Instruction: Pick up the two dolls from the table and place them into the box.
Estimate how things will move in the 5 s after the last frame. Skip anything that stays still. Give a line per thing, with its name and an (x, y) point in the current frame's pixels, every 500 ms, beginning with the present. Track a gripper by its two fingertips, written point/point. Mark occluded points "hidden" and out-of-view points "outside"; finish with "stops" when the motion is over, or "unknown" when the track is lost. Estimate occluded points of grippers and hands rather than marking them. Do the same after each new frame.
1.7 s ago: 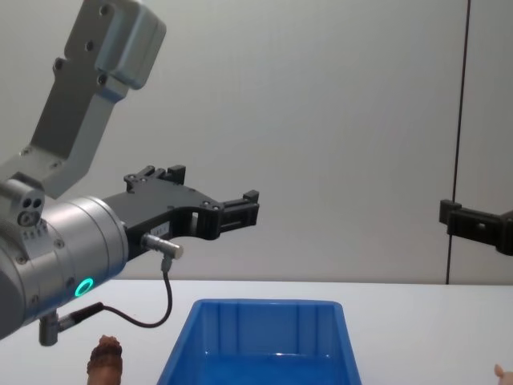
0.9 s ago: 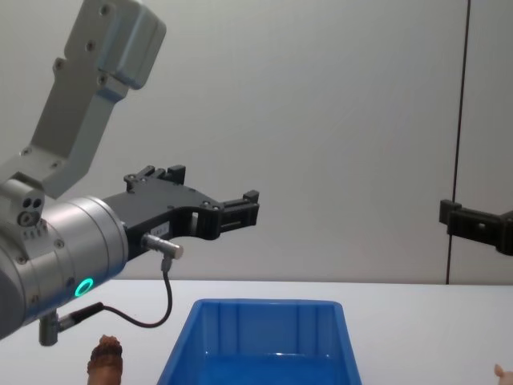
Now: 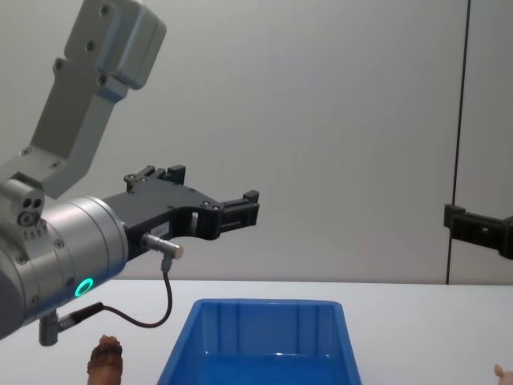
pink toy pig: (507, 379) (507, 379) (507, 379) (507, 379) (507, 379) (506, 379) (503, 377) (499, 364) (465, 321) (423, 293) (344, 325)
robot's right gripper: (445, 220)/outside (469, 259)/outside (488, 319)/outside (495, 379)/outside outside outside outside outside (464, 338)/(491, 332) (404, 308)/(429, 299) (330, 304)/(351, 293)

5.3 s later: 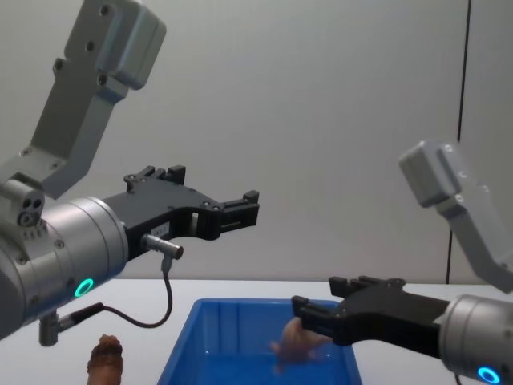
pink toy pig: (297, 343) (217, 379) stops
blue toy figure: hidden hidden hidden hidden hidden hidden hidden (419, 383) (386, 354) (345, 318) (290, 325)
robot's right gripper: (296, 309)/(329, 291) (286, 311)/(340, 284) (334, 307)/(391, 283) (379, 333)/(438, 307) (390, 381)/(449, 352) outside/(444, 382) outside outside (378, 332)/(389, 326) (329, 294)/(339, 288) (284, 308)/(296, 301)

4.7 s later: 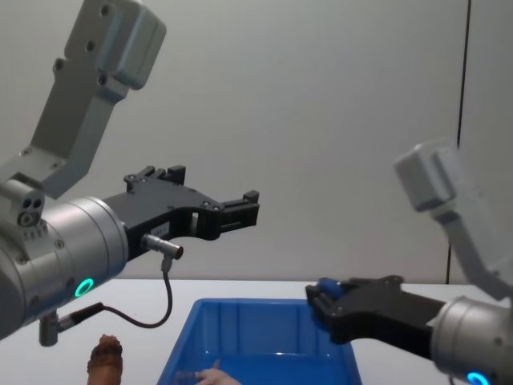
blue toy figure: (329, 304) (265, 338) (236, 353) stops
robot's left gripper: (178, 173)/(247, 196) (178, 173)/(247, 196) (178, 173)/(247, 197) (178, 173)/(247, 197) (178, 173)/(247, 197) (178, 173)/(247, 197) (165, 177)/(234, 197) (123, 212)/(192, 222) (89, 259)/(158, 263) (73, 303)/(142, 304) (74, 331)/(141, 331)
robot's right gripper: (310, 298)/(320, 293) (266, 312)/(286, 301) (249, 306)/(294, 282) (280, 284)/(336, 261) (341, 276)/(401, 258) (391, 281)/(453, 266) (405, 283)/(469, 269) (410, 284)/(474, 270) stops

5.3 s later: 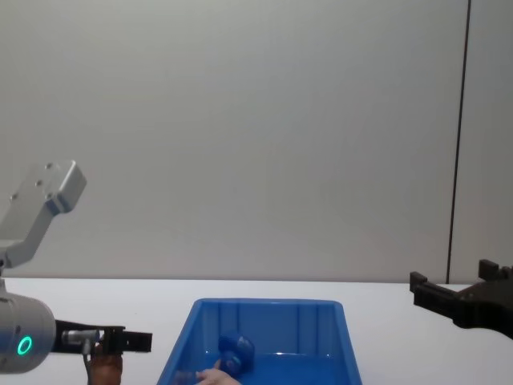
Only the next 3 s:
brown toy lion: (105, 367) (99, 368) (96, 358) (111, 315) (149, 265) (200, 243) (274, 353)
robot's left gripper: (75, 343)/(141, 342) (83, 357)/(123, 357) (87, 352)/(114, 353) (104, 287)/(130, 291) (150, 233)/(174, 239) (205, 209)/(227, 215) (259, 200)/(292, 209)

